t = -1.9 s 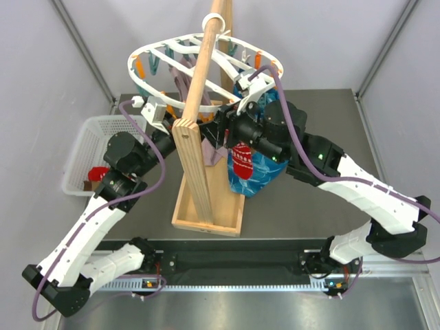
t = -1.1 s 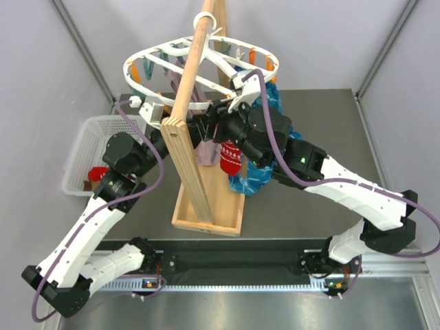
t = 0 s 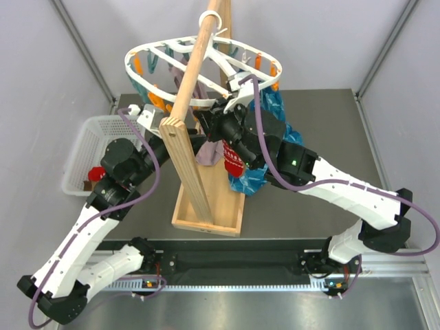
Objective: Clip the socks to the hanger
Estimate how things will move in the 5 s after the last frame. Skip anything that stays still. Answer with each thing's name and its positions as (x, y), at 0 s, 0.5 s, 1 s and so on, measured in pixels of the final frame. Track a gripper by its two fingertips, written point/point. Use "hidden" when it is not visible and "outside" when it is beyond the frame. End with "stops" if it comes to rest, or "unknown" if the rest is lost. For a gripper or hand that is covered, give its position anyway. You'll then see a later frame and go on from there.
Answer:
white round clip hanger: (203, 69) (206, 71) (213, 77) (214, 79) (213, 77) (208, 74) stops
red patterned sock: (232, 152) (225, 152) (257, 153) (246, 157) (252, 152) (246, 148) (240, 151) (234, 155) stops
robot's left gripper: (197, 130)/(206, 135) (200, 129)/(209, 135) (221, 129)/(227, 137) (226, 129)/(228, 133) (226, 128)/(227, 131) (218, 124)/(220, 126) (215, 124)/(218, 126) (214, 123)/(216, 125) (211, 120)/(214, 123) (206, 122)/(212, 126) (182, 147)/(191, 148)
robot's right gripper: (198, 109)/(199, 109) (205, 114)/(206, 114) (223, 122)/(223, 121) (225, 126)/(225, 126) (223, 126)/(228, 121) (215, 123)/(230, 116) (208, 121)/(226, 117) (206, 116)/(224, 114) (204, 112)/(218, 111) (213, 113)/(214, 113) (217, 113)/(218, 113)

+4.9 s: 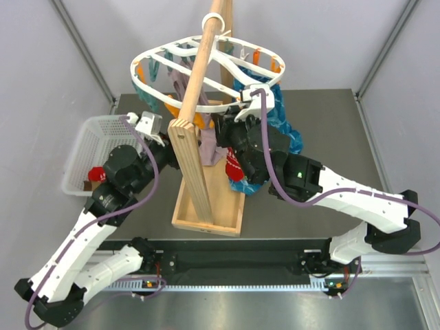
red patterned sock: (107, 177) (107, 177) (107, 177) (108, 177) (113, 169) (118, 149) (120, 134) (121, 142) (125, 155) (126, 155) (129, 155)
robot's left gripper: (189, 138)/(198, 141) (147, 162)/(158, 157) (111, 170)/(121, 157) (100, 183)/(107, 172) (107, 175)/(107, 175) (106, 138)/(106, 138) (110, 123)/(110, 123) (116, 137)/(117, 137) (105, 145)/(117, 134) (126, 148)/(137, 140) (136, 145)/(136, 145)
robot's right gripper: (217, 112)/(218, 112) (218, 115)/(219, 115) (223, 115)/(224, 115) (222, 117)/(223, 117) (216, 118)/(216, 118) (215, 118)/(216, 118) (221, 119)/(222, 119) (223, 120)/(224, 120) (220, 120)/(221, 120) (213, 122)/(214, 122) (215, 122)/(216, 122)

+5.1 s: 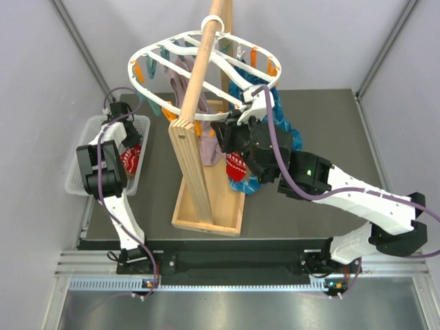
white round clip hanger: (204, 73) (210, 74) (212, 76) (212, 76) (212, 76) (212, 76) (212, 77) (212, 77) (213, 76) stops
red patterned sock: (236, 157) (239, 159) (245, 159) (243, 161) (241, 160) (241, 161) (240, 161) (240, 162) (240, 161) (242, 160) (246, 154)
red patterned sock: (130, 155) (126, 132) (156, 135) (188, 164) (212, 174) (213, 173) (213, 169) (213, 166) (215, 165) (217, 164) (229, 154)
robot's left gripper: (136, 145)/(136, 145) (126, 115)/(126, 115) (152, 115)/(152, 115) (190, 142)/(190, 142) (213, 162)/(213, 162) (216, 160)/(216, 160) (215, 155)/(215, 155) (216, 151)/(216, 151) (217, 150)/(217, 150) (220, 147)/(221, 151) (212, 145)/(217, 152)
robot's right gripper: (216, 122)/(217, 121) (225, 125)/(226, 125) (230, 127)/(231, 127) (227, 129)/(228, 128) (225, 130)/(226, 129) (225, 130)/(225, 130) (223, 131)/(224, 131) (220, 131)/(221, 131) (220, 131)/(220, 131) (218, 133)/(225, 131) (222, 137)/(233, 133)

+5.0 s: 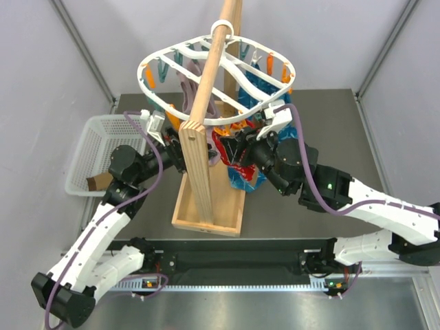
white round clip hanger: (216, 78) (216, 78) (216, 78) (217, 78) (217, 78) (214, 74) (215, 73) (214, 73) (211, 72) (210, 72) (207, 71)
red patterned sock: (247, 153) (246, 153) (249, 150) (248, 152) (248, 152) (249, 150) (254, 146) (264, 147) (255, 150) stops
red patterned sock: (230, 153) (231, 155) (233, 151) (234, 152) (235, 154) (236, 152) (240, 147) (249, 145) (245, 148) stops
robot's left gripper: (211, 146)/(216, 152) (190, 150)/(197, 155) (196, 140)/(203, 144) (208, 126)/(212, 130) (211, 124)/(213, 129) (212, 126)/(212, 128) (231, 131)/(233, 133) stops
robot's right gripper: (222, 137)/(234, 133) (231, 136)/(244, 132) (232, 136)/(246, 132) (239, 133)/(253, 129) (239, 134)/(253, 130) (238, 135)/(252, 130) (235, 142)/(253, 136) (244, 136)/(259, 128) (210, 140)/(226, 130) (213, 134)/(229, 125) (213, 131)/(228, 124)

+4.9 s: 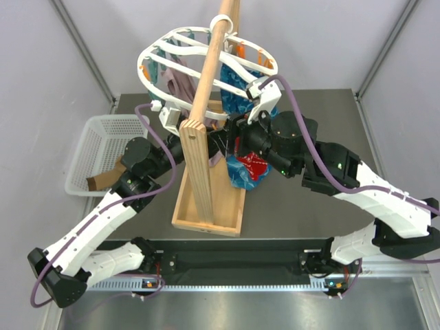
white round clip hanger: (208, 71) (203, 69) (201, 69) (195, 71) (189, 73) (188, 73) (189, 74) (190, 74) (188, 73) stops
wooden stand: (211, 141) (209, 140) (208, 140) (202, 141) (195, 141) stops
red patterned sock: (255, 151) (248, 147) (253, 149) (247, 149) (241, 148) (241, 147) (245, 147) (244, 147) (240, 148) stops
red patterned sock: (245, 146) (238, 144) (243, 144) (238, 144) (232, 144) (232, 144) (236, 144) (235, 144) stops
robot's left gripper: (229, 132)/(231, 134) (228, 131)/(230, 133) (228, 131)/(230, 133) (219, 132)/(225, 137) (191, 141)/(201, 143) (172, 158)/(182, 156) (136, 163)/(150, 156) (113, 173)/(122, 161) (101, 184)/(106, 168) (100, 186)/(103, 173) (105, 183)/(106, 178)
robot's right gripper: (213, 132)/(229, 124) (211, 126)/(227, 121) (210, 124)/(224, 121) (216, 119)/(216, 119) (209, 122)/(209, 122) (214, 121)/(214, 121) (216, 122)/(216, 122) (219, 122)/(219, 122) (216, 123)/(216, 123) (213, 124)/(213, 124) (211, 124)/(211, 124)

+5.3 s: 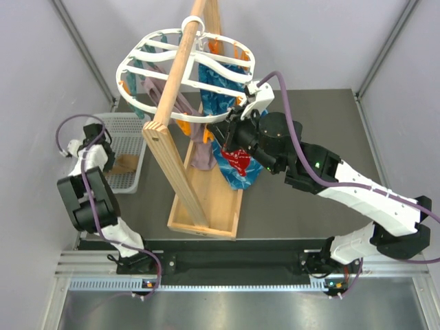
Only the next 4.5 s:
brown sock: (120, 165) (129, 171) (153, 174) (195, 174) (204, 178) (204, 176) (203, 174) (205, 175) stops
robot's left gripper: (107, 168)/(107, 168) (116, 139)/(116, 139) (165, 157)/(165, 157) (193, 162)/(193, 162) (205, 167)/(205, 167) (201, 164)/(201, 164) (201, 162)/(201, 162) stops
robot's right gripper: (211, 124)/(211, 124) (210, 125)/(210, 125) (208, 126)/(208, 126) (206, 127)/(206, 127) (205, 128)/(205, 128) (205, 128)/(205, 128) (205, 128)/(205, 128) (204, 128)/(204, 128) stops

